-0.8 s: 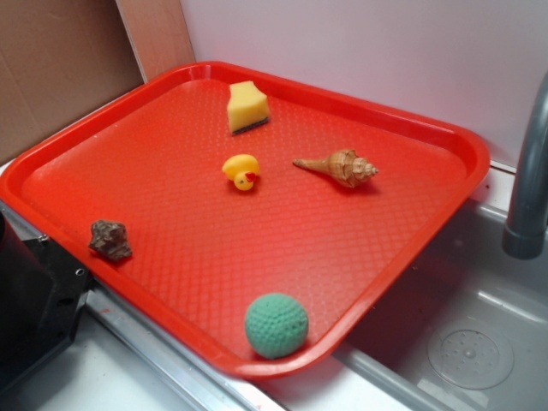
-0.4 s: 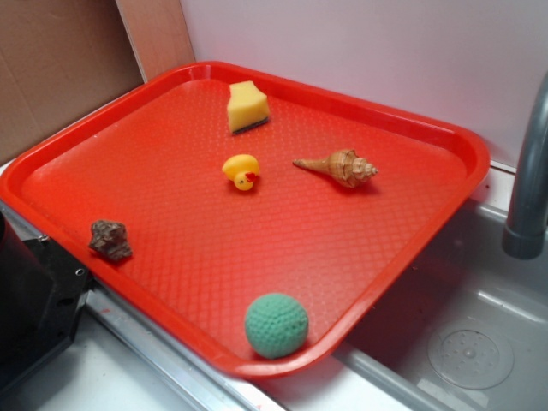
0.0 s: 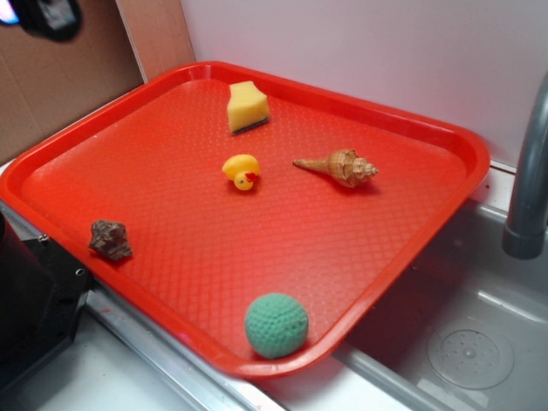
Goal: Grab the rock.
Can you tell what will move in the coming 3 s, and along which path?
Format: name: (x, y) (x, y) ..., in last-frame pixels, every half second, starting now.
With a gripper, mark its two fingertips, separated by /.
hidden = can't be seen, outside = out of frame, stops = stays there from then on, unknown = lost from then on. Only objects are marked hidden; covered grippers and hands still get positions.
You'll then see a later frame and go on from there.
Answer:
dark brown rock: (110, 240) (110, 240) (110, 240) (110, 240) (110, 241) (103, 205) (105, 143)
robot's right gripper: (25, 24)/(68, 36) (90, 117)/(135, 131) (116, 176)/(157, 195) (123, 219)/(162, 242) (111, 248)/(147, 269) (102, 251)/(135, 269) (108, 153)/(142, 167)

